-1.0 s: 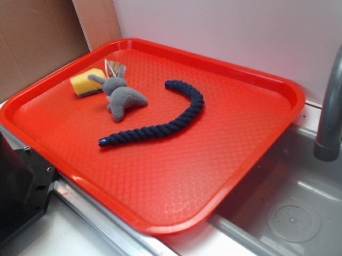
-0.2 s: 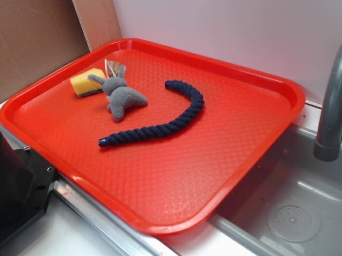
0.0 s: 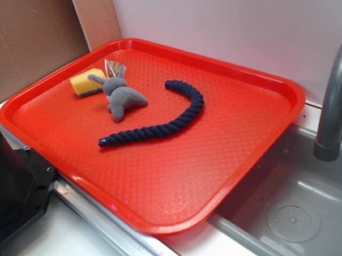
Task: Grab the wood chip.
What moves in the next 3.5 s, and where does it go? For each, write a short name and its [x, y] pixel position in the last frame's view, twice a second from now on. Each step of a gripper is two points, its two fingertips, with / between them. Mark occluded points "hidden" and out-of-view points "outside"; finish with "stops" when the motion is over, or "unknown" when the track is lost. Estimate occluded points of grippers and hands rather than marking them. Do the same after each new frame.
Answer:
brown wood chip: [113, 68] [113, 68] [113, 68] [113, 68] [113, 68] [110, 70] [107, 53] [105, 32]
yellow sponge: [88, 83] [88, 83] [88, 83] [88, 83] [88, 83] [88, 83] [85, 84] [81, 87]
robot's right gripper: outside [54, 23]/[95, 10] [84, 53]/[119, 41] [94, 75]/[126, 64] [107, 72]/[133, 62] [107, 74]/[121, 69] [107, 61]/[120, 59] [117, 26]/[131, 26]

